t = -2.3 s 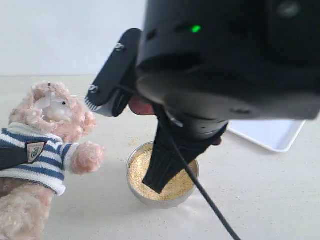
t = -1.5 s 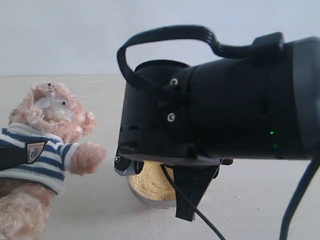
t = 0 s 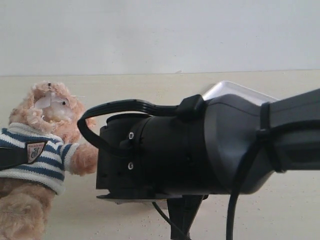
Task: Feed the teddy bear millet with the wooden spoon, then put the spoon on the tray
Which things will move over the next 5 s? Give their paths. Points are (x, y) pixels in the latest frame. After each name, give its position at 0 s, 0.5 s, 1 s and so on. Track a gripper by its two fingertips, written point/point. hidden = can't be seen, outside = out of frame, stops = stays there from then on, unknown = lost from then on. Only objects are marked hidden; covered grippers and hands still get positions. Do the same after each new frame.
dark wooden spoon: hidden hidden (180, 172) (173, 178) (178, 185) (176, 182) (176, 180) (181, 181) (176, 181) (149, 140) (104, 118)
right gripper: (180, 189)/(184, 182) (184, 185)/(188, 178) (188, 181)/(193, 174) (183, 190)/(189, 185) (189, 198)/(194, 192) (188, 195)/(193, 189) (189, 193)/(194, 187) (194, 194)/(199, 188) (190, 194)/(195, 187) (164, 152)/(169, 145) (120, 127)/(123, 120)

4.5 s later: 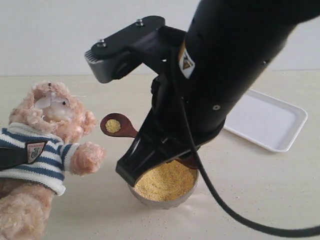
dark wooden spoon: (149, 140) (104, 118) (97, 117) (89, 117) (85, 115) (83, 110) hidden hidden hidden hidden (161, 56)
right gripper: (164, 152)/(169, 145) (120, 127)/(123, 120) (112, 126)/(115, 119) (103, 125)/(106, 118) (98, 122)/(100, 114) (95, 116)/(96, 109) (92, 118)/(92, 110) (89, 120)/(89, 112) (89, 119)/(89, 111) (102, 118)/(102, 109) (159, 81)/(164, 74)

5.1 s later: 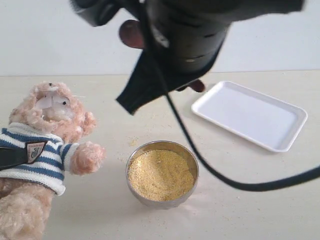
dark wooden spoon: (161, 56) (254, 119) (265, 106) (254, 101) (242, 102) (239, 106) (237, 110) stops
right gripper: (174, 71)/(179, 65) (261, 133)/(267, 128) (271, 119)/(278, 115) (258, 113)/(265, 110) (244, 115)/(252, 112) (239, 117)/(251, 115) (235, 120)/(250, 117) (246, 94)/(260, 91) outside outside outside

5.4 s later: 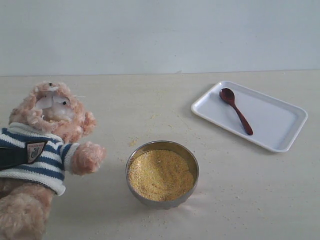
teddy bear in striped sweater: (40, 159) (40, 159) (40, 159) (40, 159) (40, 159) (39, 156) (39, 158) (41, 164) (42, 171) (44, 177) (48, 182)
left gripper: (29, 155)/(26, 173) (29, 155)/(26, 173) (29, 155)/(26, 173) (29, 155)/(26, 173) (29, 154)/(26, 172) (28, 151)/(25, 169) (29, 152)/(26, 170) (32, 160)/(29, 176) (35, 167)/(31, 182) (38, 171)/(33, 187) (40, 169)/(34, 192)

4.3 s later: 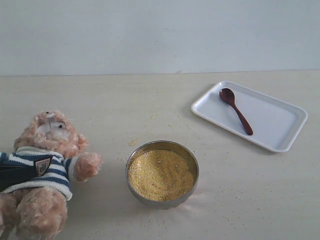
teddy bear in striped sweater: (42, 175) (46, 180) (49, 185) (51, 188) stops
left gripper: (37, 171)/(33, 185) (39, 170)/(34, 190) (42, 169)/(34, 195) (43, 169)/(33, 201) (33, 164)/(24, 199) (11, 148)/(2, 185) outside outside outside outside outside

